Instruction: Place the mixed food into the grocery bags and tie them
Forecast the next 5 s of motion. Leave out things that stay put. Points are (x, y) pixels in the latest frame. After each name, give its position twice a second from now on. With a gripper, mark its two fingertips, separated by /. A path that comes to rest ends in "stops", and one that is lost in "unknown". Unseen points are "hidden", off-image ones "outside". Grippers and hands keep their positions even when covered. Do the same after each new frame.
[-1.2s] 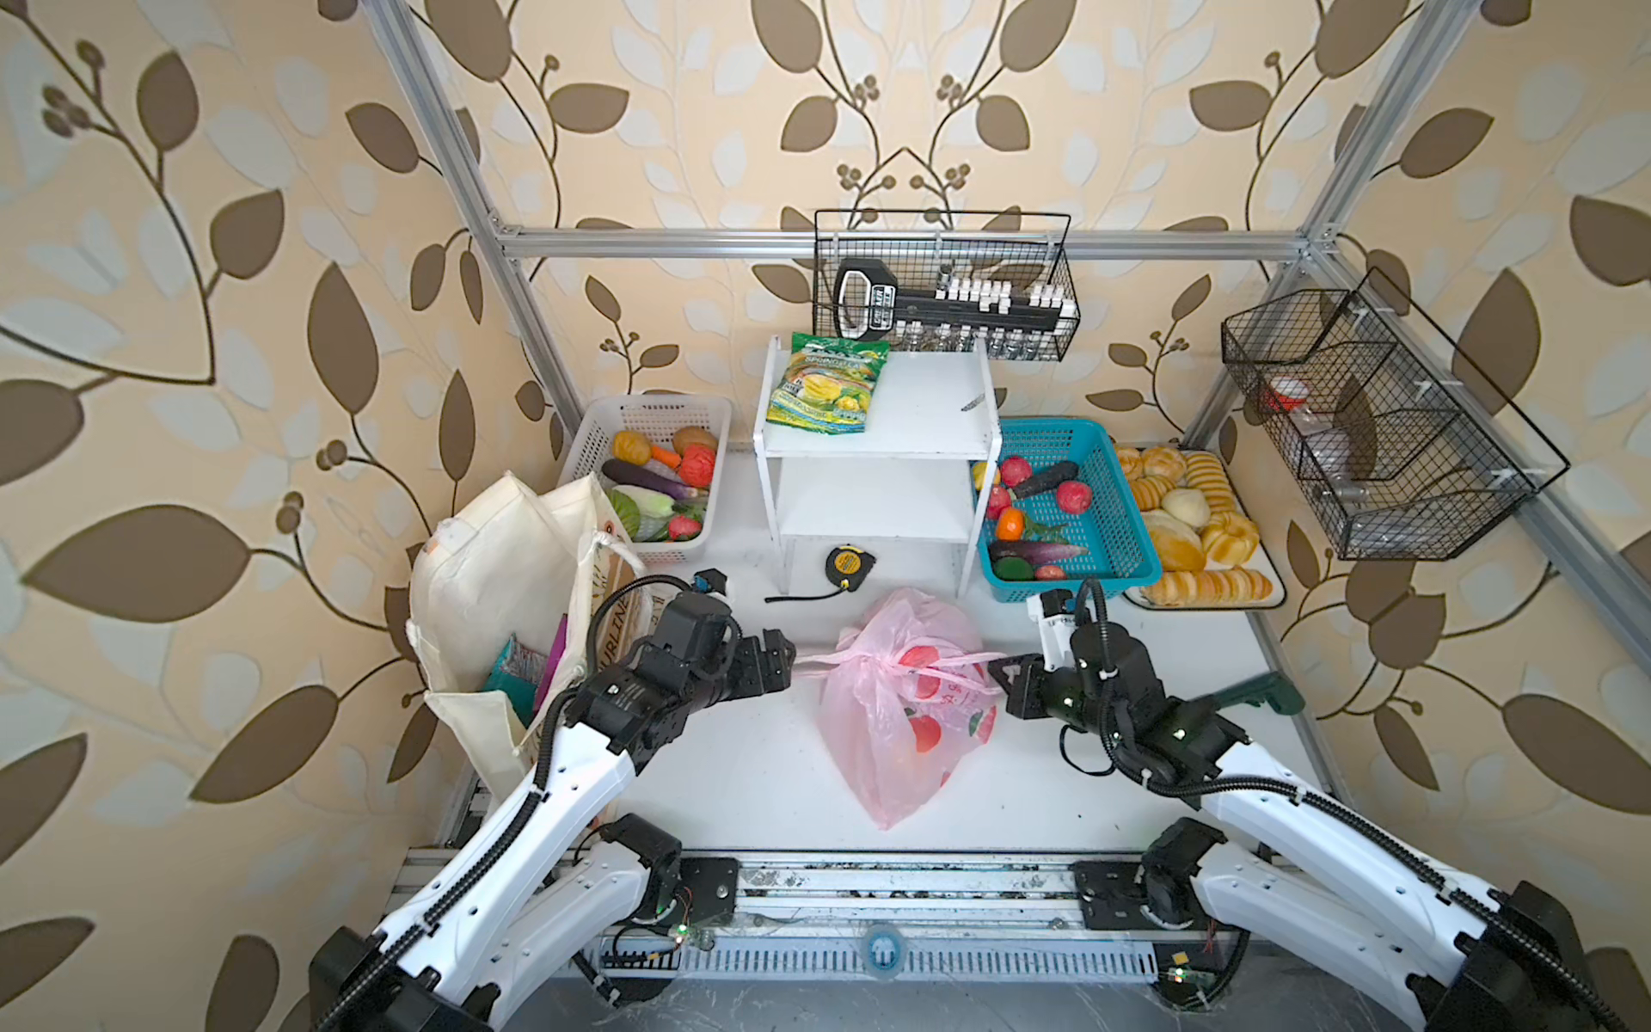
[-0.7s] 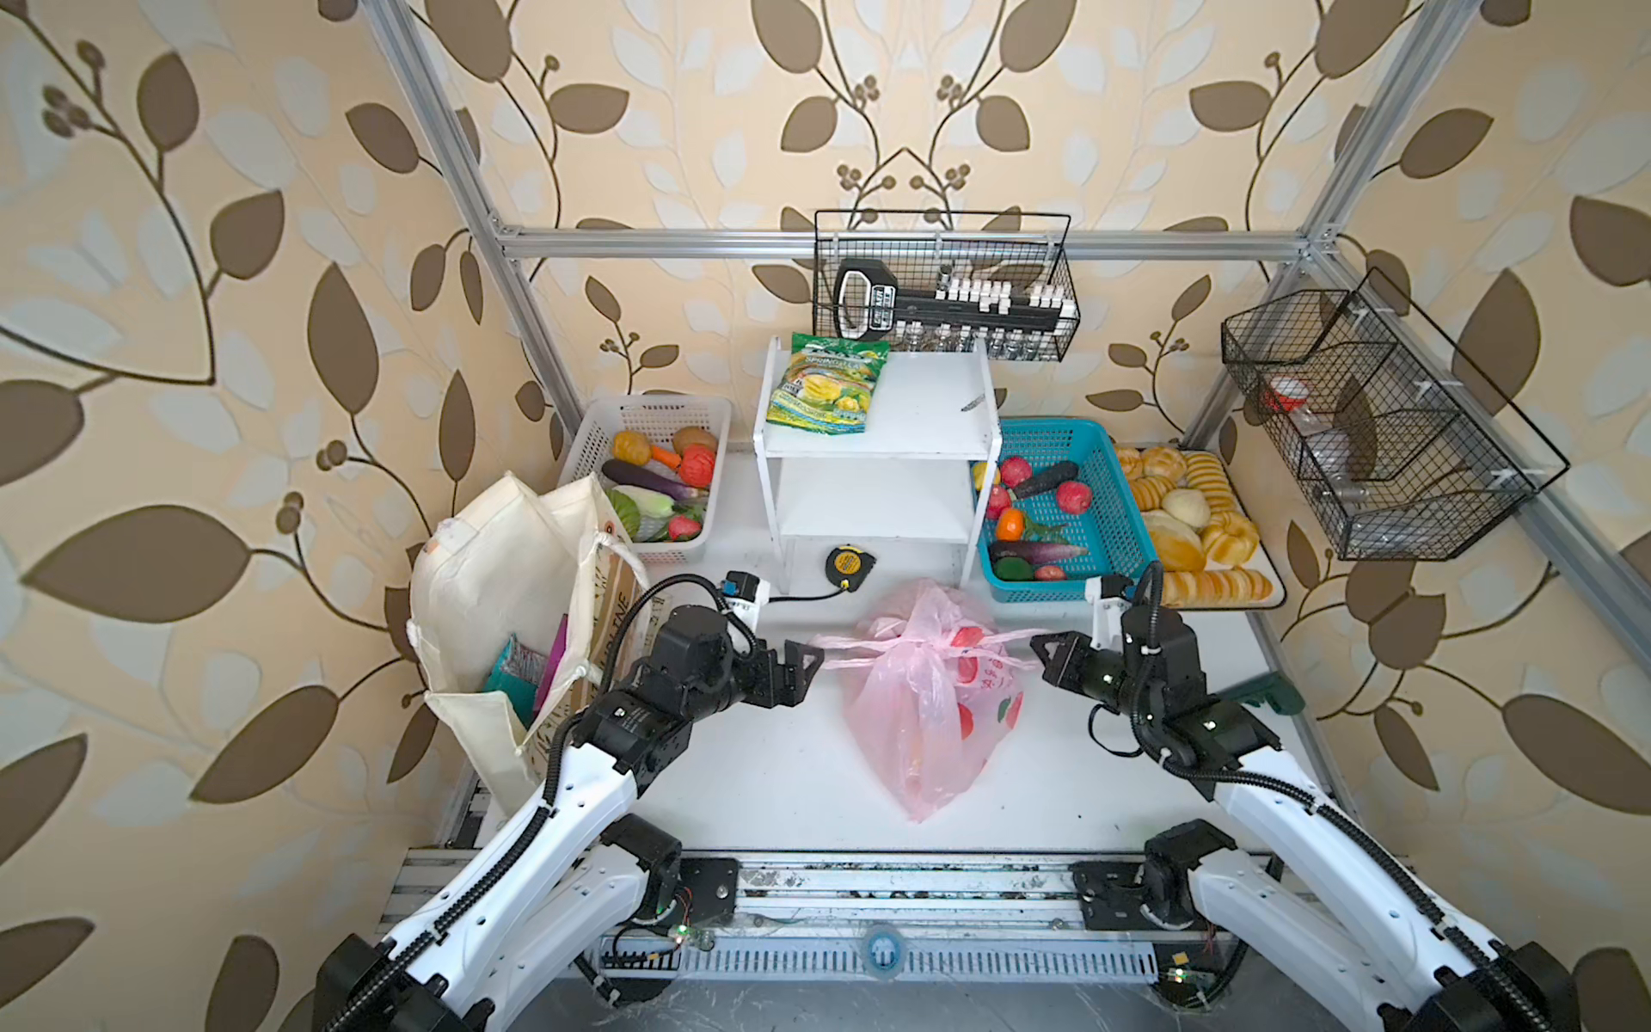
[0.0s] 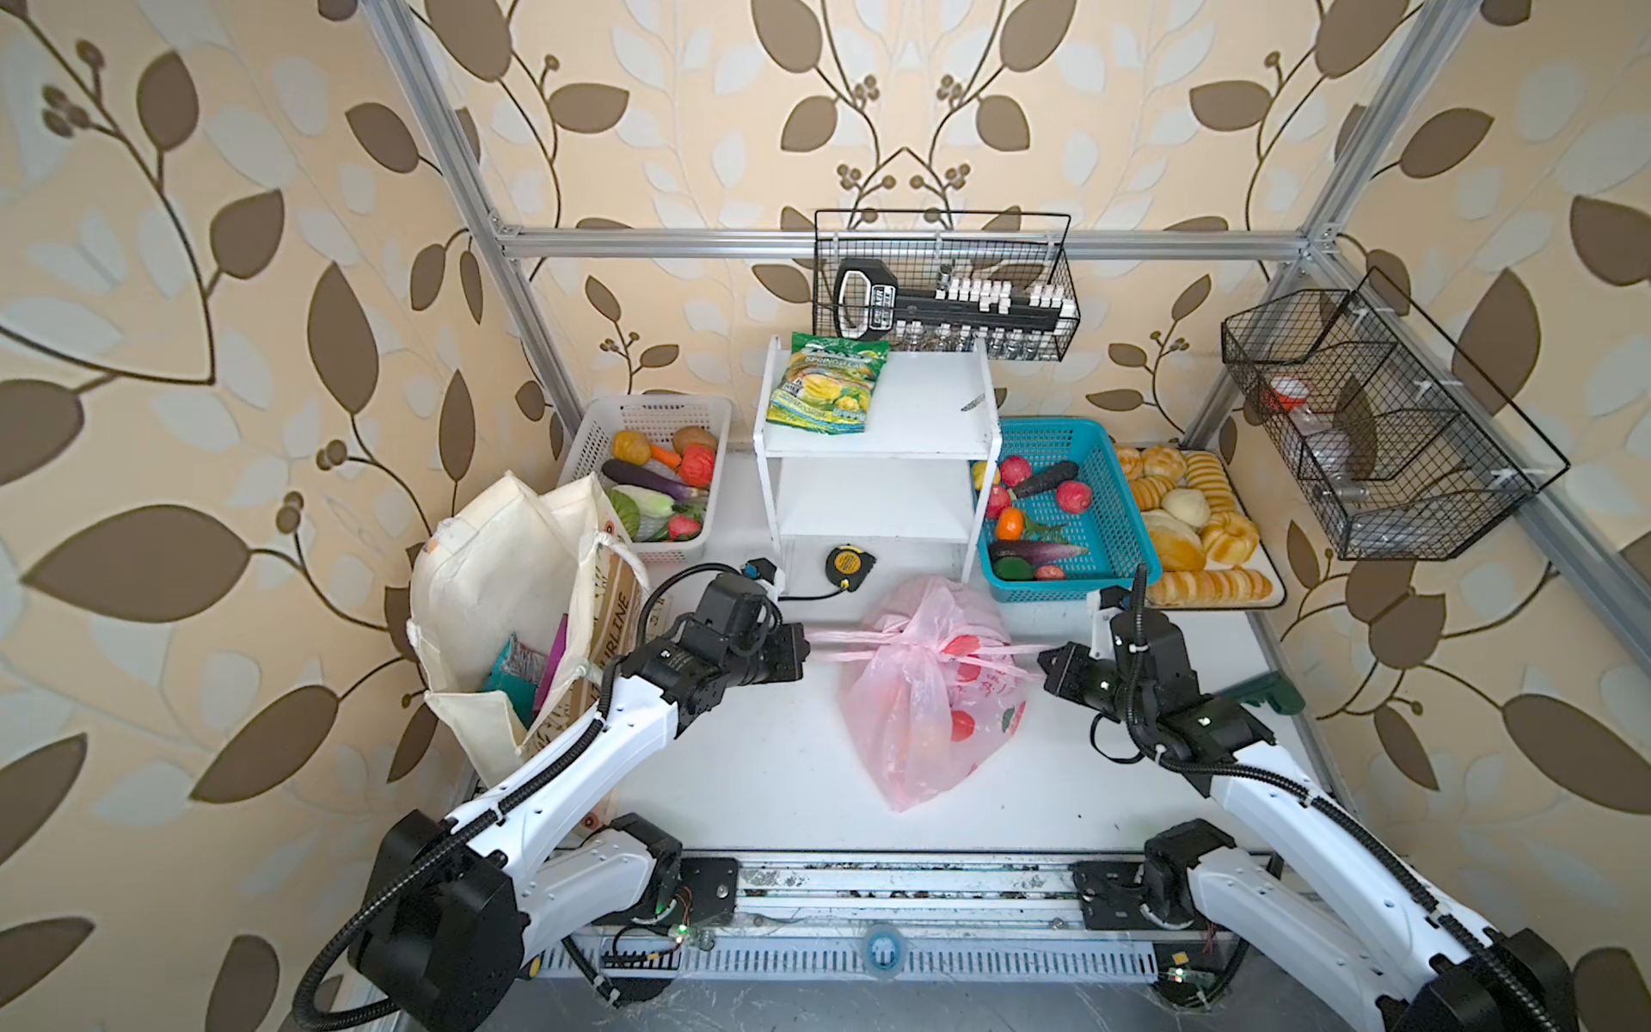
pink plastic bag of food: (929, 686) (924, 694) (924, 694) (924, 695) (924, 695) (893, 652) (774, 556) (541, 496) (501, 530) (478, 545) (507, 588)
robot's left gripper: (803, 647)/(804, 647) (787, 685)/(802, 681) (825, 615)/(885, 626) (885, 637)/(934, 683) (892, 671)/(928, 708) (916, 634)/(917, 635) (766, 498)/(767, 498) (498, 459)/(500, 459) (488, 518)/(490, 518) (453, 497)/(454, 497) (489, 577)/(491, 577)
robot's right gripper: (1043, 657)/(1045, 658) (1035, 671)/(1046, 675) (1062, 639)/(1092, 653) (1045, 649)/(1074, 664) (1042, 652)/(1071, 667) (1042, 651)/(1071, 667) (1043, 647)/(1071, 661) (1045, 634)/(1072, 648) (1036, 620)/(1063, 633) (1031, 617)/(1058, 629) (1020, 613)/(1045, 623)

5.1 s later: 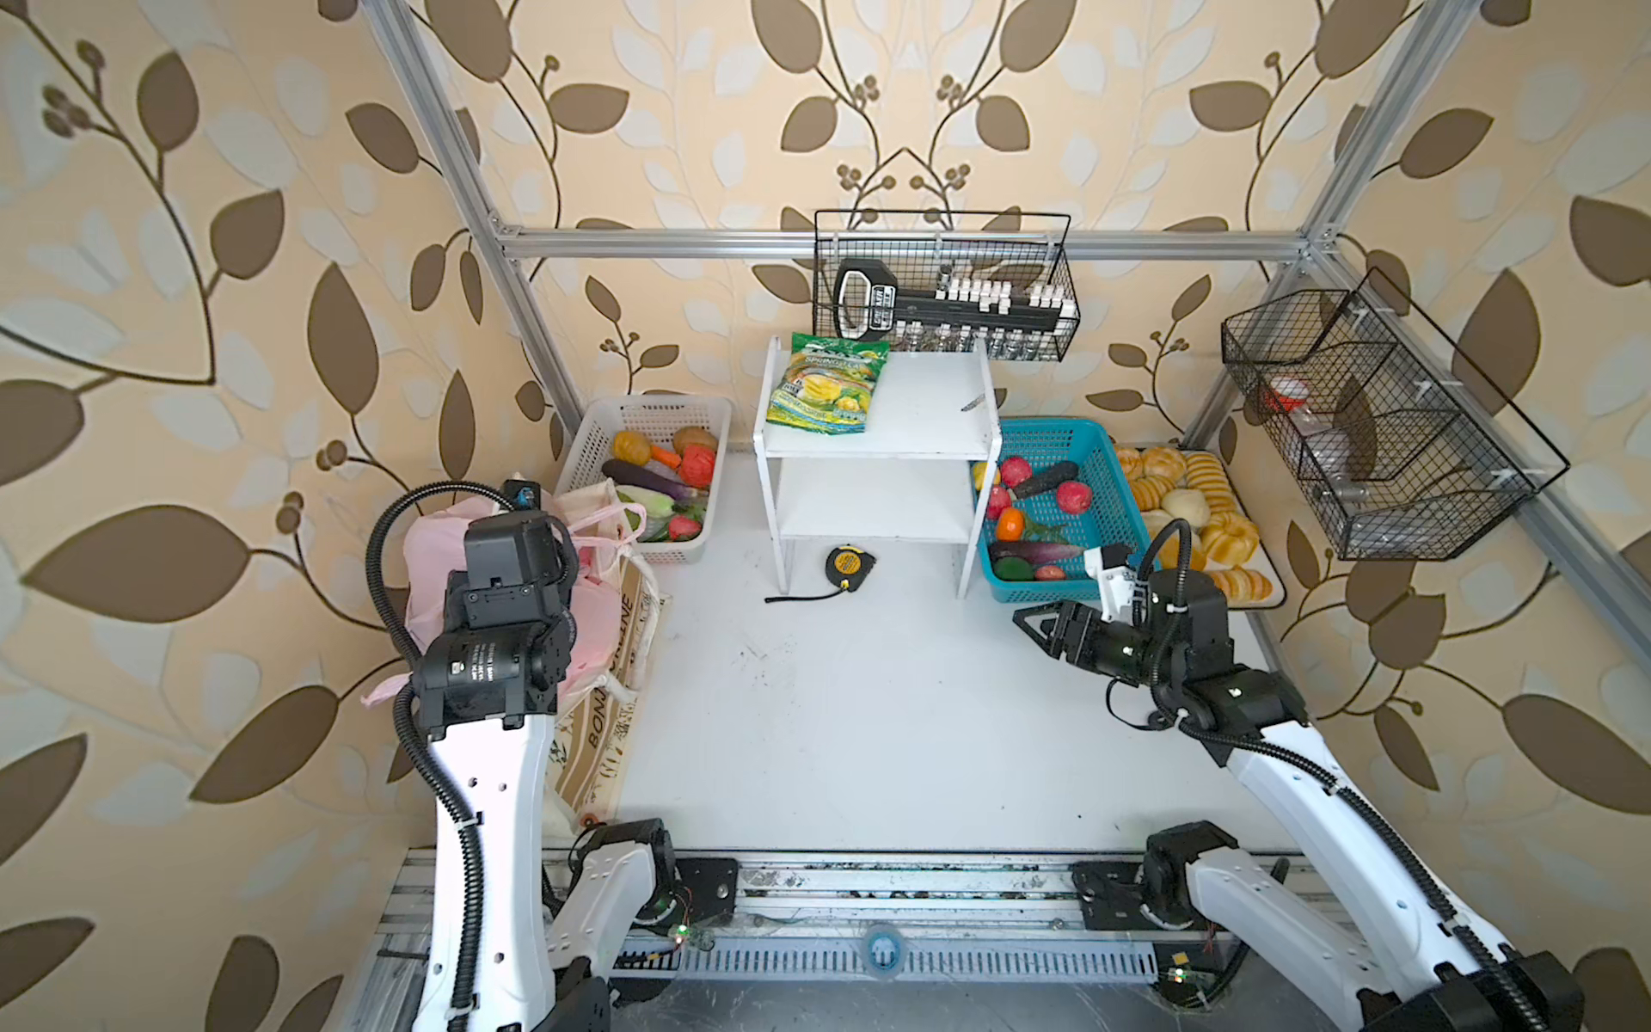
cream canvas tote bag: (531, 655) (535, 654) (539, 653) (539, 653) (531, 651) (526, 649) (523, 646) (515, 637) stops
robot's left gripper: (498, 584)/(499, 584) (577, 580)/(577, 580) (563, 590)/(564, 590) (494, 566)/(542, 521) (514, 598)/(539, 575) (487, 548)/(535, 504) (805, 567)/(865, 585) (689, 611)/(753, 613) (653, 596)/(716, 591) (651, 595)/(713, 590) (647, 610)/(708, 602)
robot's right gripper: (1016, 616)/(1041, 626) (1016, 618)/(1041, 627) (1016, 620)/(1042, 629) (1016, 619)/(1042, 629) (1020, 618)/(1046, 628) (1026, 619)/(1052, 628) (1101, 602)/(1155, 609) (1112, 629)/(1174, 636) (1093, 609)/(1150, 608) (1063, 604)/(1116, 599) (1073, 603)/(1138, 603)

